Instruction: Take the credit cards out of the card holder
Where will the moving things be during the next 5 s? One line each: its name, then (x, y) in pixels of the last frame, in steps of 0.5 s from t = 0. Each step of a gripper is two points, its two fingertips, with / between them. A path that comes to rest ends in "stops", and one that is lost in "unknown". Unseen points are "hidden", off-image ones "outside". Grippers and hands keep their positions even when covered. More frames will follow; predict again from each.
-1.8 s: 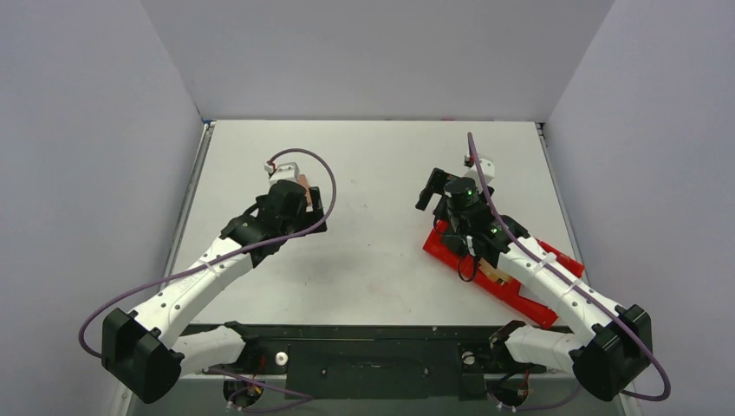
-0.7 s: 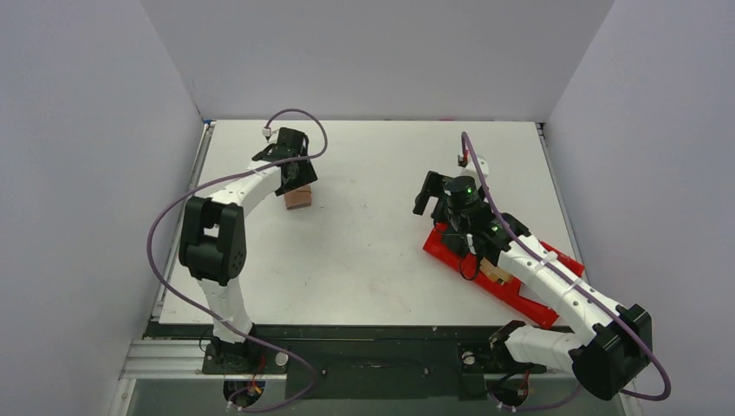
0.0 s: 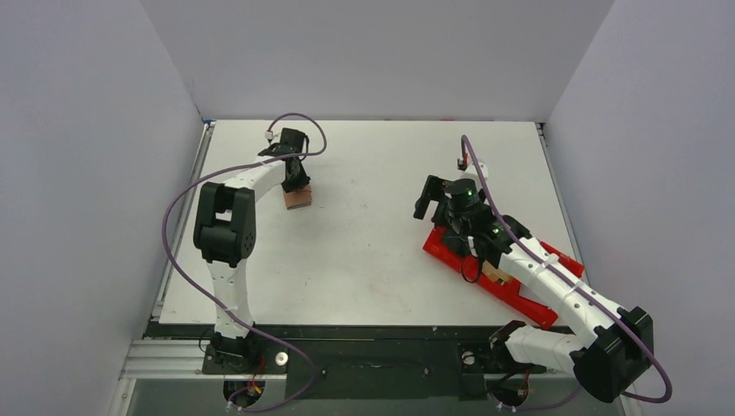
brown card holder: (296, 192) (300, 194) (323, 224) (356, 251) (367, 256) (367, 256) (367, 256) (367, 256) (365, 254) stops
robot's left gripper: (297, 187)/(301, 185) (305, 193)/(305, 193) (327, 232)/(327, 232) (371, 251)/(371, 251) (361, 241)/(369, 239) (327, 247)/(335, 244) (328, 248)/(337, 245) (331, 250)/(340, 246) (335, 250)/(349, 246) stops
robot's right gripper: (412, 205)/(443, 213) (406, 211)/(436, 219) (399, 222)/(428, 229) (406, 234)/(434, 242) (394, 244)/(422, 250) (376, 247)/(397, 248) (378, 251)/(387, 251) (382, 251)/(382, 251) (378, 240)/(378, 240) stops

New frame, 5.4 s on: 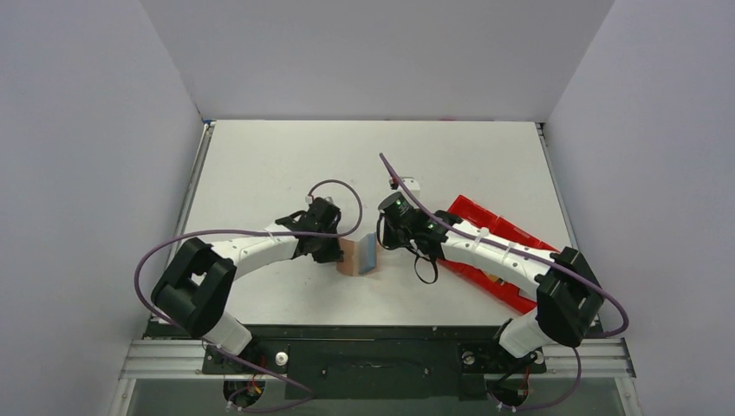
brown card holder: (358, 255) (358, 259) (359, 263) (359, 263) (356, 263) (360, 264) (370, 266) stops
robot's left gripper: (342, 258)/(342, 258) (338, 263)/(338, 263) (333, 269)/(336, 268) (324, 267)/(330, 265) (350, 265)/(351, 264) (348, 264)/(348, 264) (341, 268)/(341, 268) stops
robot's right gripper: (380, 238)/(380, 238) (398, 254)/(398, 254) (394, 254)/(394, 254) (381, 238)/(381, 238) (370, 242)/(370, 242) (372, 236)/(372, 236) (403, 260)/(403, 260) (391, 254)/(399, 254) (373, 237)/(386, 238) (369, 259)/(383, 259) (372, 264)/(374, 264)

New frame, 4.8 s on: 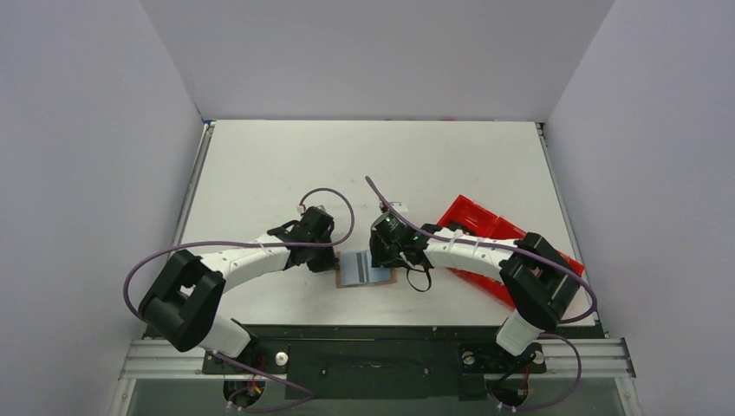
robot's right gripper: (369, 264)/(381, 264) (374, 268)/(374, 268) (368, 260)/(379, 259) (354, 254)/(363, 255) (359, 263)/(364, 265) (358, 263)/(361, 264) (359, 263)/(363, 265) (360, 262)/(361, 262) (364, 262)/(364, 262) (374, 260)/(374, 260) (384, 260)/(384, 260)

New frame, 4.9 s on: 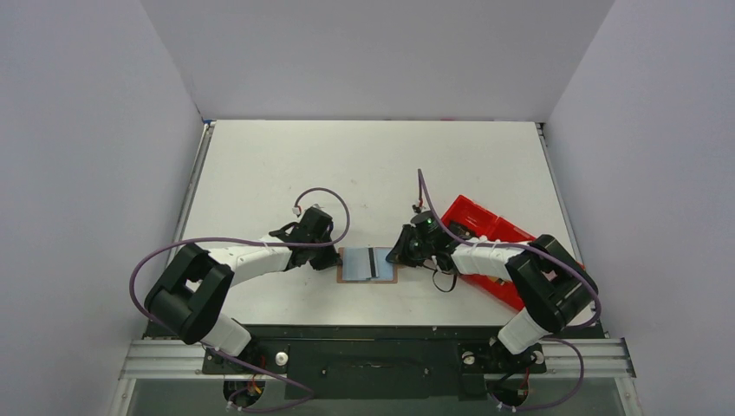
silver card with black stripe: (364, 263) (363, 263) (364, 263) (360, 264) (369, 263) (378, 263) (387, 253) hidden hidden (543, 279) (544, 282)
robot's left gripper: (340, 262)/(340, 262) (338, 263)/(338, 263) (338, 263)/(338, 263) (338, 263)/(338, 263) (337, 264)/(337, 264) (334, 266)/(334, 266) (333, 244)/(340, 242) (336, 241)/(344, 240) stops
robot's right gripper: (383, 260)/(383, 260) (375, 259)/(378, 260) (361, 259)/(368, 262) (363, 262)/(363, 262) (374, 258)/(374, 258) (384, 259)/(384, 259) (398, 239)/(398, 239) (488, 236)/(488, 236) (544, 259)/(544, 259) (553, 266)/(553, 266) (551, 268)/(554, 270)

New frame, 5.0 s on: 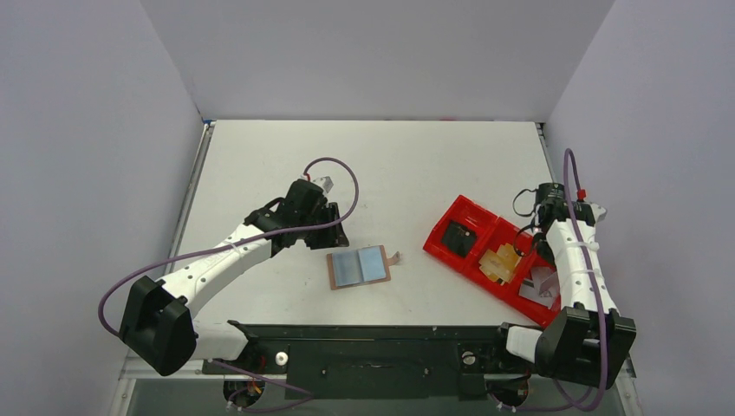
robot's left gripper: (339, 244)/(347, 242) (339, 243)/(347, 242) (335, 241)/(343, 240) (327, 248)/(335, 246) (330, 261)/(333, 260) (331, 268)/(332, 268) (331, 268)/(331, 268) (331, 268)/(331, 268) (333, 247)/(338, 245) (334, 247)/(343, 244) (338, 249)/(352, 246)
robot's right gripper: (551, 268)/(554, 270) (535, 254)/(553, 267) (468, 207)/(492, 218) (383, 214)/(405, 217) (353, 246)/(366, 247) (342, 272)/(356, 271) (339, 275)/(351, 272) (349, 270)/(349, 270) (342, 270)/(342, 270) stops

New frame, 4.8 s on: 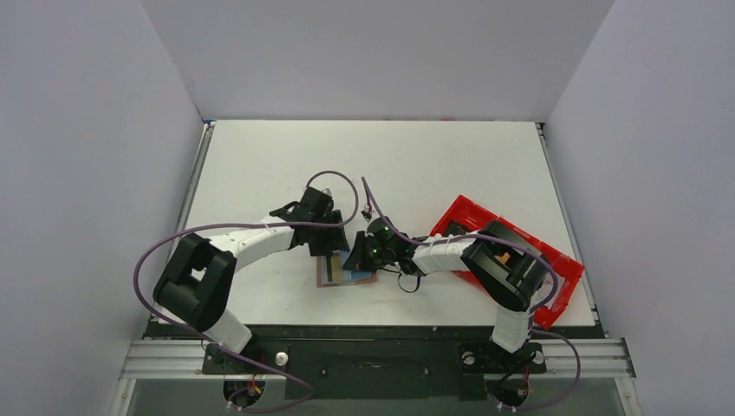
brown card holder: (347, 265) (350, 266) (354, 267) (357, 270) (362, 276) (363, 278) (363, 279) (363, 279) (363, 279) (365, 279) (371, 281)
gold card with black stripe: (334, 267) (338, 267) (341, 267) (346, 267) (351, 270) (353, 271) (352, 273) (355, 274) (356, 273) (358, 272) (363, 274)
robot's left gripper: (334, 252)/(348, 248) (344, 249)/(352, 247) (347, 249)/(349, 249) (350, 252)/(358, 249) (361, 257)/(373, 254) (368, 261)/(381, 258) (376, 265)/(380, 265) (377, 271)/(377, 271) (359, 263)/(360, 262) (344, 264)/(346, 263) (355, 269)/(356, 269)
robot's right gripper: (340, 270)/(340, 270) (340, 270)/(343, 270) (343, 264)/(348, 264) (352, 259)/(358, 258) (363, 250)/(369, 249) (374, 250)/(381, 250) (377, 263)/(380, 263) (375, 273)/(377, 273) (375, 275)/(375, 275) (372, 258)/(372, 258) (376, 258)/(380, 259)

